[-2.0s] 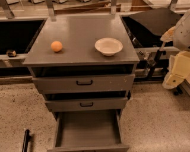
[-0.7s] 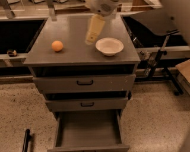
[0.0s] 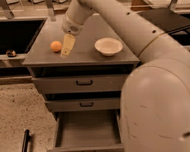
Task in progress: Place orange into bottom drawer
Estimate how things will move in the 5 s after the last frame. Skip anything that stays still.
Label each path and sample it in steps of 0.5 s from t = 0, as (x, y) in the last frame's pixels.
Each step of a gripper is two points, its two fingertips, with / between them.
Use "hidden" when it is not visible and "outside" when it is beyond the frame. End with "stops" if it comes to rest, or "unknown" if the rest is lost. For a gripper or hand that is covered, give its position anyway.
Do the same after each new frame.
orange: (56, 46) (56, 46) (56, 46) (56, 46) (56, 46) (54, 45) (50, 42) (37, 39) (35, 48) (37, 63) (38, 68)
robot gripper: (64, 56)/(63, 28) (61, 55)/(60, 28) (58, 56)/(60, 30) (54, 57)/(60, 34) (50, 56)/(56, 39) (47, 51)/(51, 41) (44, 47)/(47, 38) (32, 46)/(32, 35) (29, 55)/(29, 44) (32, 71)/(32, 60) (33, 76)/(33, 65)

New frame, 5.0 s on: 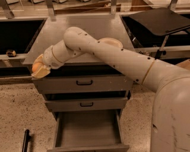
orange: (38, 68) (41, 83) (46, 103) (48, 106) (53, 113) (61, 125) (61, 125) (68, 127) (74, 131) (80, 135) (81, 134)
robot gripper: (33, 76)/(33, 65) (37, 91)/(37, 80) (43, 111)/(42, 99) (45, 114)/(44, 102) (51, 121)/(49, 109) (58, 133)/(57, 121) (58, 132)/(57, 120) (64, 134)/(64, 123) (70, 138)/(70, 127) (76, 142)/(76, 131) (77, 139)/(78, 129)

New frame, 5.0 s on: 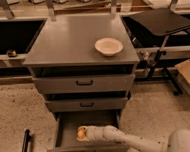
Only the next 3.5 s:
orange: (81, 134) (78, 133) (75, 132) (75, 131) (77, 129) (78, 129) stops
robot gripper: (77, 139)/(78, 129) (74, 137)/(75, 129) (71, 136)/(72, 128) (71, 135)/(72, 127) (73, 133)/(73, 125) (74, 133)/(74, 126) stops

